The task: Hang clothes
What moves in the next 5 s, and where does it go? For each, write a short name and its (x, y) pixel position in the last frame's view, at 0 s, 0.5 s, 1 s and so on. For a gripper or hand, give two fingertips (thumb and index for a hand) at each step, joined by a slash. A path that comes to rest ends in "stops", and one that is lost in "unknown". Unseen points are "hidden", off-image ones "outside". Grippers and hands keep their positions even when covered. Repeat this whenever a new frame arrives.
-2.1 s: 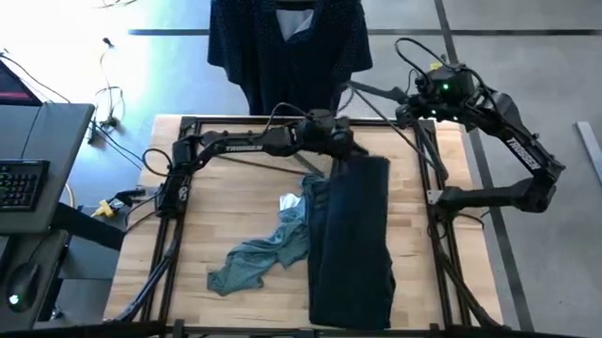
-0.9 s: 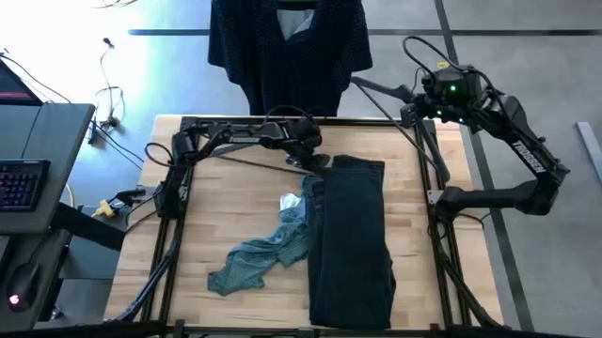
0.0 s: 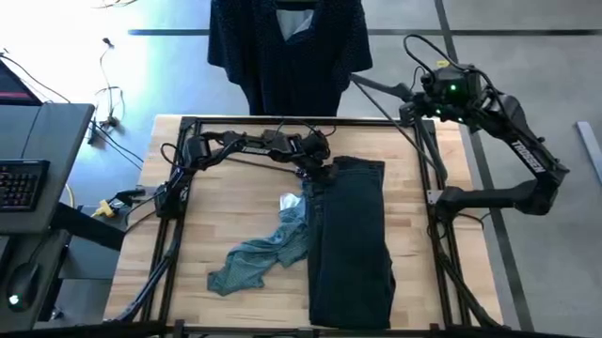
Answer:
dark jeans: (349, 244) (351, 244) (357, 222) (357, 212) (357, 212) (360, 214) (362, 215) stops
teal collared shirt: (280, 248) (282, 247) (287, 239) (287, 233) (287, 232) (289, 232) (291, 233) stops
left gripper: (327, 179)/(324, 182) (346, 163)/(342, 166) (358, 143)/(356, 146) (347, 143)/(341, 147) (335, 157)/(323, 164) (333, 175)/(322, 180) (335, 177)/(324, 182) (336, 179)/(325, 183) (341, 177)/(331, 181) (351, 172)/(341, 177) (350, 174)/(345, 177)

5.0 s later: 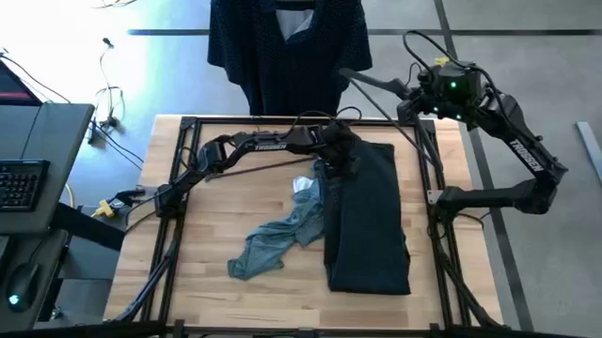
dark jeans: (365, 217) (362, 223) (360, 227) (360, 226) (361, 219) (361, 214) (358, 221) (356, 226) stops
gray clothes hanger: (397, 110) (394, 112) (366, 137) (341, 152) (343, 151) (344, 147) (349, 160) (351, 166) (348, 167) stops
left gripper: (350, 174)/(345, 177) (341, 177)/(337, 179) (344, 179)/(339, 181) (350, 174)/(345, 177) (346, 165)/(342, 168) (347, 163)/(343, 166) (341, 168)/(336, 171) (335, 174)/(330, 177) (335, 176)/(330, 179) (331, 177)/(326, 179) (323, 177)/(318, 179)
right gripper: (403, 90)/(404, 96) (394, 94)/(396, 100) (365, 115)/(366, 121) (345, 129)/(347, 135) (350, 132)/(353, 136) (352, 129)/(355, 133) (356, 137)/(359, 141) stops

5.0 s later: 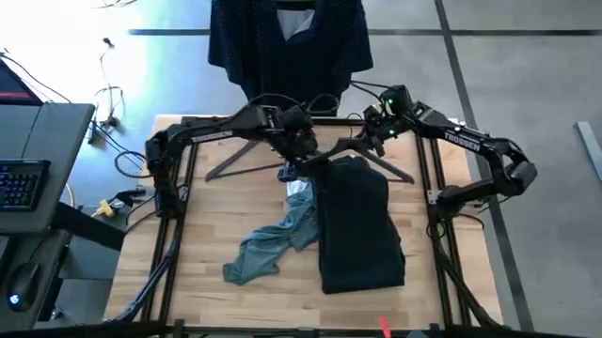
dark jeans: (357, 226) (357, 226) (357, 224) (357, 225) (358, 229) (360, 236) (362, 242) (361, 231) (359, 219) (357, 209) (351, 203)
gray clothes hanger: (346, 164) (345, 163) (344, 162) (345, 164) (349, 171) (353, 182) (357, 192) (359, 205) (361, 217) (364, 226) (372, 220)
teal collared shirt: (289, 232) (289, 232) (289, 232) (289, 232) (289, 234) (290, 239) (291, 244) (291, 243) (291, 243) (290, 241) (286, 236)
left gripper: (323, 177)/(318, 179) (328, 179)/(324, 182) (325, 174)/(316, 178) (306, 158)/(294, 163) (300, 147)/(289, 151) (315, 167)/(307, 171) (331, 187)/(325, 191) (330, 167)/(325, 171) (330, 147)/(325, 151) (327, 131)/(323, 135) (316, 130)/(311, 133)
right gripper: (355, 141)/(357, 146) (354, 140)/(357, 145) (354, 139)/(357, 143) (356, 142)/(358, 147) (358, 150)/(361, 155) (358, 161)/(361, 166) (357, 173)/(360, 177) (360, 185)/(363, 190) (362, 198)/(365, 203) (366, 207)/(369, 212) (377, 201)/(380, 206)

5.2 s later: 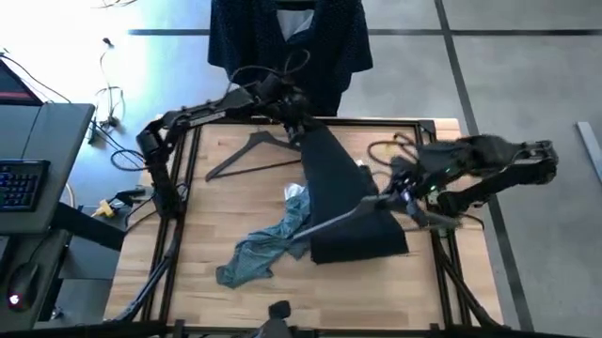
dark jeans: (349, 200) (354, 178) (346, 130) (323, 119) (317, 112) (313, 103) (301, 80) (295, 49) stops
gray clothes hanger: (374, 218) (377, 156) (376, 86) (350, 68) (343, 54) (337, 38) (318, 7) hidden hidden hidden hidden
teal collared shirt: (285, 234) (285, 233) (293, 223) (293, 221) (292, 220) (291, 219) (292, 215) stops
left gripper: (311, 130)/(307, 132) (301, 131)/(295, 133) (278, 88)/(267, 96) (270, 62)/(259, 76) (283, 51)/(275, 65) (293, 39)/(288, 51) (272, 9)/(269, 15) outside outside outside outside
right gripper: (381, 198)/(384, 204) (387, 138)/(388, 144) (389, 60)/(390, 67) (367, 40)/(368, 46) (357, 26)/(359, 33) (352, 14)/(354, 20) (356, 0)/(356, 9) (380, 37)/(373, 44) (374, 54)/(368, 63) stops
hand on the left: outside outside outside outside outside (220, 309)/(205, 294) (192, 275)/(171, 266) (169, 224)/(156, 215) (187, 218)/(176, 210) (181, 224)/(169, 216) (174, 230)/(162, 222)

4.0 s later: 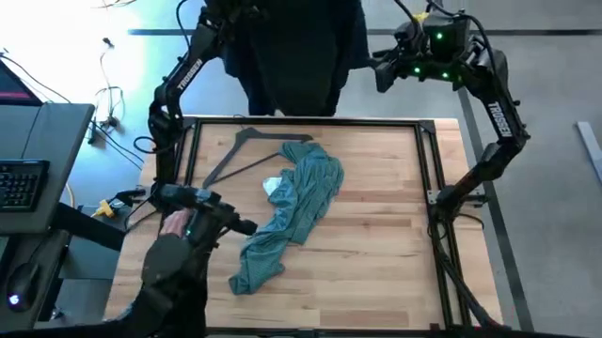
dark jeans: (295, 51) (294, 50) (292, 50) (288, 50) (282, 51) (290, 50) (285, 51) stops
teal collared shirt: (292, 212) (292, 212) (292, 212) (292, 212) (292, 212) (292, 212) (292, 212) (291, 212) (302, 199) (338, 183) (353, 180)
left gripper: outside outside outside outside (251, 13)/(240, 20) (251, 75)/(241, 84) (272, 150)/(264, 158) (285, 188)/(280, 199) (282, 184)/(278, 196) (253, 145)/(249, 158) (250, 136)/(250, 150)
right gripper: (374, 54)/(368, 63) (373, 55)/(366, 64) (371, 56)/(364, 65) (367, 61)/(360, 71) (353, 97)/(347, 110) (333, 167)/(332, 184) (329, 183)/(330, 197) (325, 185)/(327, 193) (340, 153)/(341, 158) (372, 132)/(373, 137) (377, 130)/(378, 136)
hand on the left: (187, 218)/(176, 210) (181, 224)/(169, 216) (174, 230)/(162, 222) (166, 247)/(153, 239) (152, 299)/(138, 288) outside outside outside outside outside outside

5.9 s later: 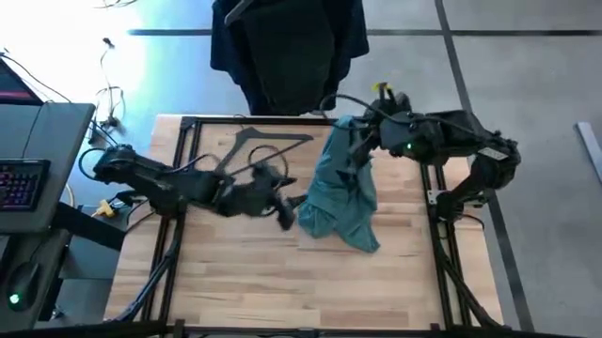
teal collared shirt: (340, 190) (342, 186) (344, 186) (323, 224) (308, 235) stops
left gripper: (296, 179)/(308, 197) (327, 166)/(325, 187) (343, 168)/(341, 177) (298, 200)/(295, 203) (269, 217)/(264, 220) (262, 198)/(256, 201) (260, 170)/(251, 174) (257, 143)/(246, 147) (255, 136)/(246, 140) stops
right gripper: (352, 120)/(353, 126) (372, 112)/(373, 117) (376, 112)/(377, 118) (381, 170)/(384, 174) (347, 195)/(351, 198) (339, 192)/(344, 194) (339, 185)/(347, 186) (340, 178)/(349, 177) (338, 175)/(348, 174) (336, 173)/(347, 172) (335, 172)/(345, 170)

